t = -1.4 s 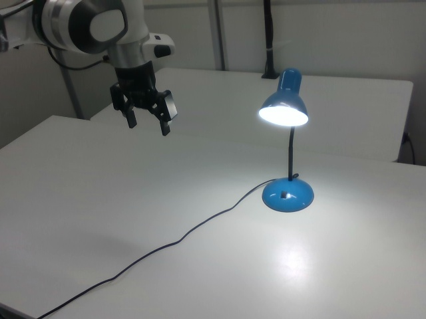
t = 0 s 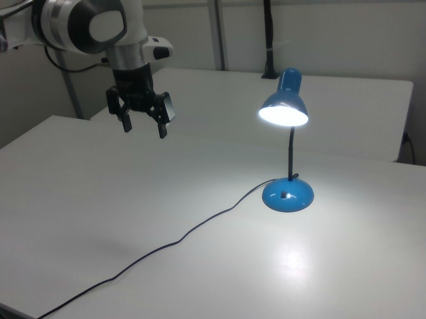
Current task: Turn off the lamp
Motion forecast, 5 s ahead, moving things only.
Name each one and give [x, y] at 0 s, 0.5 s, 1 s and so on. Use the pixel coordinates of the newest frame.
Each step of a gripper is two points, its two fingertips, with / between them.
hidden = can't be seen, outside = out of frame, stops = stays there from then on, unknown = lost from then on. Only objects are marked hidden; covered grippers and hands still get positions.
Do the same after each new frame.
gripper: [163, 136]/[131, 131] [184, 140]/[148, 142] [209, 179]/[193, 179] [250, 194]/[250, 194] [277, 196]/[277, 196] [288, 195]/[287, 195] [288, 198]/[288, 198] [286, 197]/[286, 197] [287, 189]/[287, 188] [284, 193]/[283, 193] [283, 194]/[283, 194]

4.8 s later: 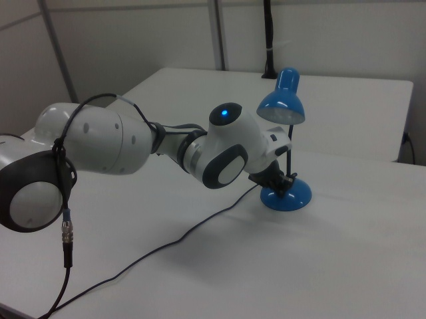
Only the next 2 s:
gripper: [284, 194]/[283, 194] [281, 200]/[281, 200] [262, 203]/[261, 203] [213, 170]/[190, 164] [158, 141]/[124, 134]

